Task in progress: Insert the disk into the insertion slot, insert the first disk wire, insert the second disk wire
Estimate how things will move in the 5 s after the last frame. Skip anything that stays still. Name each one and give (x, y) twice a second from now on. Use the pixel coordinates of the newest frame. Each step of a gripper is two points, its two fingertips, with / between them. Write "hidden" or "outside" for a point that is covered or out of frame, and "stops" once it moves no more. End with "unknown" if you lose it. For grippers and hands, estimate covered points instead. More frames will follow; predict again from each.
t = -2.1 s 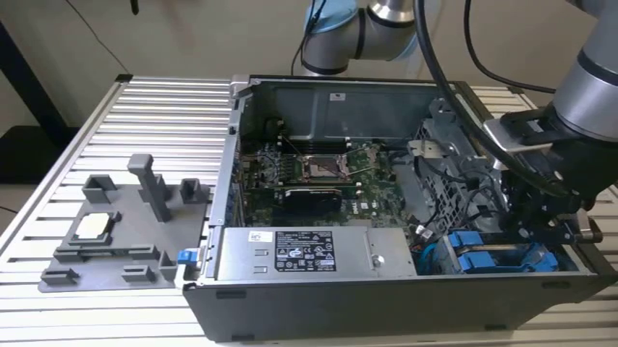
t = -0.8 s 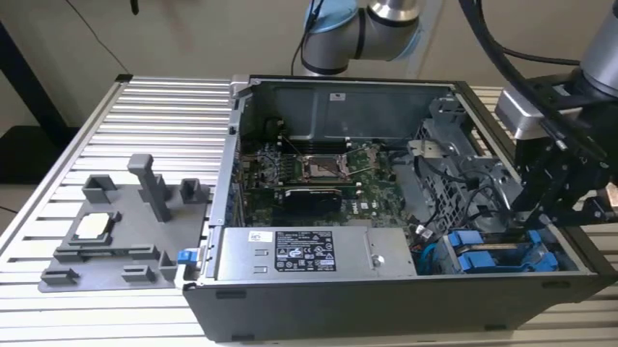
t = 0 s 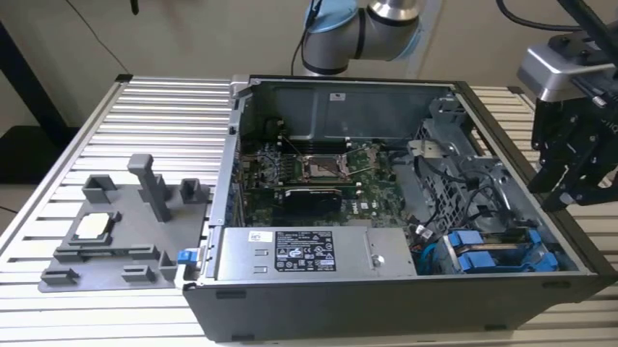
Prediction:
gripper: (539, 192)/(552, 209) (540, 191)/(553, 208) (535, 185)/(548, 202) (527, 175)/(538, 190) (519, 166)/(529, 180) (506, 165)/(516, 180) (490, 166)/(500, 181) (479, 168)/(488, 183) (471, 170)/(481, 184) (467, 173)/(477, 186) (462, 172)/(472, 185)

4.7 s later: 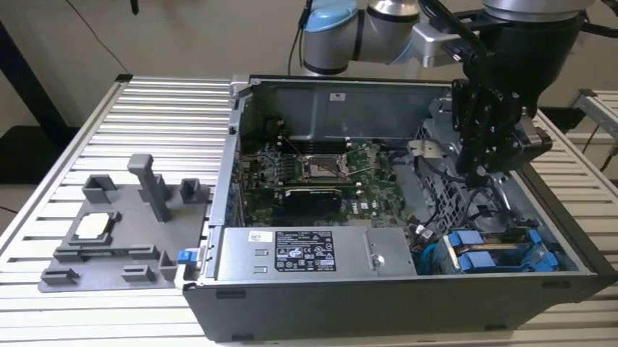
gripper: (465, 173)/(475, 186) (461, 173)/(471, 186) (461, 178)/(471, 191) (461, 178)/(471, 191) (463, 182)/(469, 189) (464, 183)/(469, 188) (466, 185)/(468, 188) (466, 185)/(469, 188) (466, 186)/(469, 189) (466, 185)/(470, 190) (462, 179)/(471, 189)

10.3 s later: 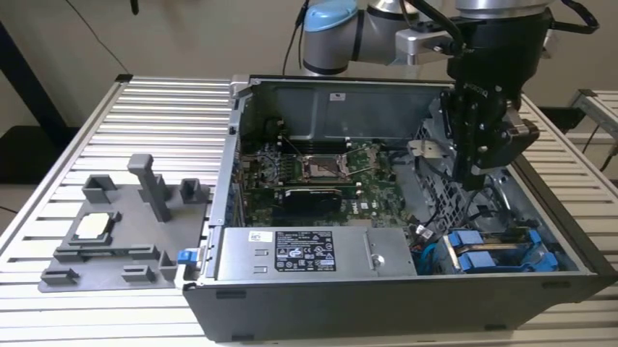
black disk cable with connector: (442, 175) (442, 175) (442, 175) (442, 175) (446, 177) (453, 181) (459, 185) (464, 189) (469, 193) (466, 191) (462, 187)
gripper: (462, 180)/(471, 189) (462, 180)/(470, 189) (463, 181)/(467, 186) (464, 183)/(467, 186) (470, 189)/(473, 192) (480, 198)/(483, 201) (491, 209)/(494, 212) (502, 222)/(505, 225) (511, 235)/(514, 239) (504, 228)/(508, 232) (496, 217)/(499, 221)

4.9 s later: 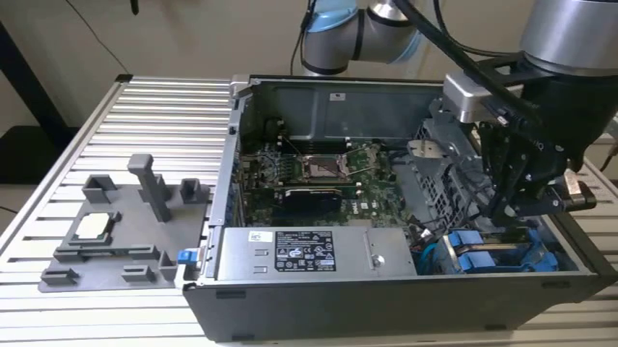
gripper: (498, 219)/(501, 223) (491, 208)/(494, 212) (488, 202)/(490, 206) (490, 203)/(492, 207) (493, 204)/(495, 208) (498, 205)/(500, 209) (499, 211)/(501, 215) (497, 216)/(499, 221) (497, 217)/(499, 222) (495, 221)/(497, 226) (494, 223)/(496, 228)

